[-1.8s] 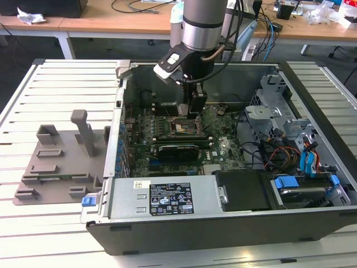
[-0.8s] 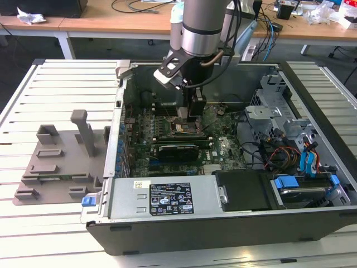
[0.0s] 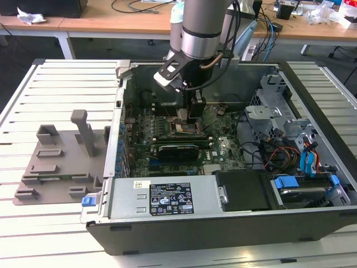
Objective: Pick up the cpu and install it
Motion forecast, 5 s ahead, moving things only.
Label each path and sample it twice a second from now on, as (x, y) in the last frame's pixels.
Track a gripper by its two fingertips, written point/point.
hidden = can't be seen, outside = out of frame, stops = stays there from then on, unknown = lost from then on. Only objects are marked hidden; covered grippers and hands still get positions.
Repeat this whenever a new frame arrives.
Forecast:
square silver CPU: (187, 115) (187, 116) (186, 117) (186, 117) (186, 119) (186, 122) (185, 123) stops
gripper: (190, 122)/(187, 111) (190, 124)/(187, 112) (190, 125)/(186, 113) (189, 125)/(186, 113) (189, 126)/(186, 114) (188, 129)/(185, 117) (187, 131)/(185, 119) stops

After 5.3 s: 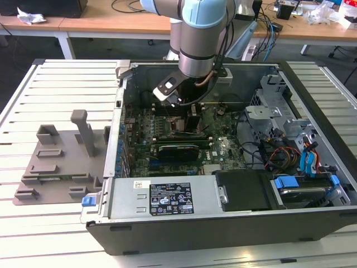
gripper: (187, 133)/(185, 120) (188, 130)/(185, 117) (186, 125)/(186, 122) (184, 124)/(184, 124) (184, 125)/(184, 125) (186, 125)/(186, 125) (187, 123)/(187, 123) (187, 118)/(187, 118) (188, 115)/(188, 115) (188, 112)/(188, 112) (188, 109)/(188, 109)

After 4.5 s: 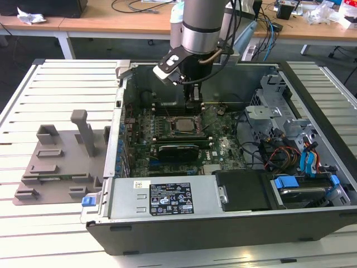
gripper: (188, 112)/(188, 112) (188, 109)/(188, 109) (189, 106)/(189, 106) (189, 104)/(189, 104) (190, 99)/(190, 99) (190, 99)/(190, 99) (190, 99)/(190, 99) (192, 99)/(192, 99) (200, 99)/(200, 98) (208, 99)/(208, 98) (212, 98)/(212, 98)

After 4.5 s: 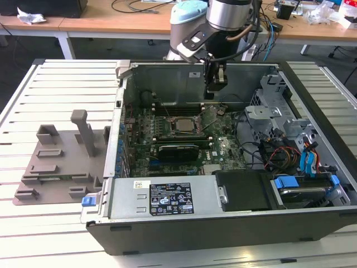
metal CPU socket retention plate: (206, 118) (206, 118) (206, 118) (206, 118) (206, 118) (206, 118) (206, 118) (206, 118) (200, 120) (188, 124) (186, 125)
gripper: (208, 99)/(208, 98) (212, 98)/(212, 98) (218, 99)/(218, 98) (224, 99)/(224, 99) (225, 104)/(224, 104) (224, 108)/(223, 107) (222, 112)/(222, 111) (220, 113)/(220, 113) (217, 113)/(217, 113) (211, 114)/(211, 113) (198, 115)/(198, 114)

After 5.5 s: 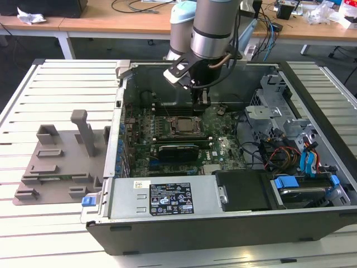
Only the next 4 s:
gripper: (195, 115)/(195, 115) (190, 117)/(190, 117) (188, 119)/(188, 119) (183, 123)/(183, 123) (179, 125)/(179, 124) (179, 125)/(179, 125) (184, 125)/(184, 125) (187, 124)/(187, 123) (188, 123)/(188, 123)

